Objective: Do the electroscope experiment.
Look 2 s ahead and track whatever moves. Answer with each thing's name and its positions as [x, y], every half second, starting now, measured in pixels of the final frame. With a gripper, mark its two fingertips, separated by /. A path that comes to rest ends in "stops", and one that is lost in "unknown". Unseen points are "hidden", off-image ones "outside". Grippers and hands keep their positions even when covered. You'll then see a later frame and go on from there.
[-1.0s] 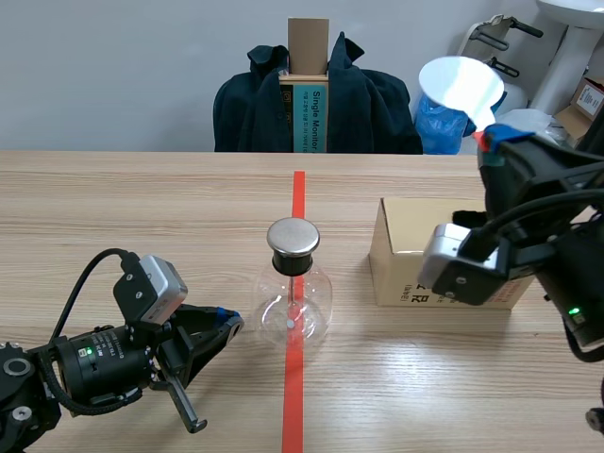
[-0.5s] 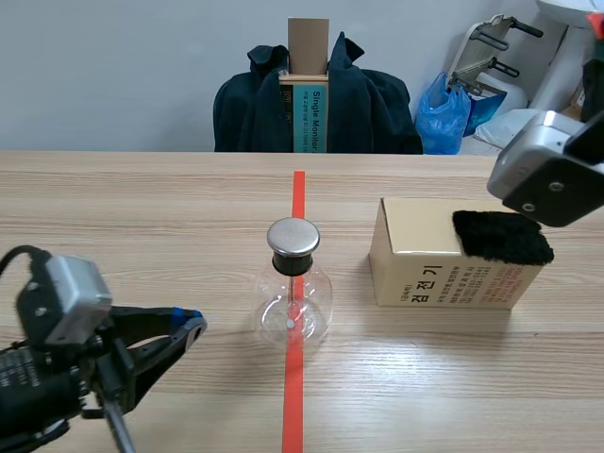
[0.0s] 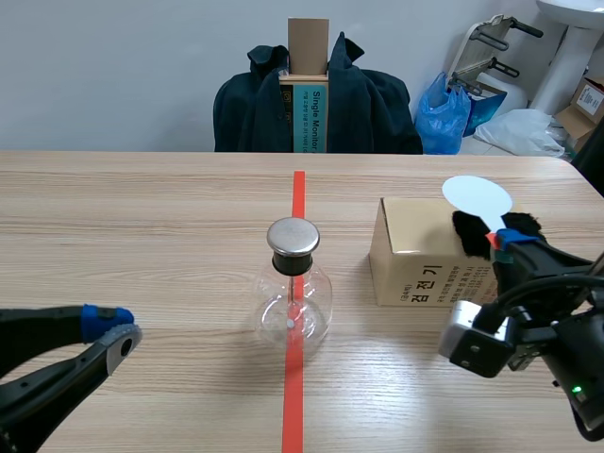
white paddle with red tape: [478, 202] [431, 217] [429, 235] [428, 242] [428, 242]
robot's left gripper: [114, 316]/[119, 323] [83, 265]/[148, 358] stops
robot's right gripper: [484, 240]/[485, 239] [439, 251]/[439, 249] [440, 273]/[442, 267] [452, 311]/[513, 245] [588, 252]/outside

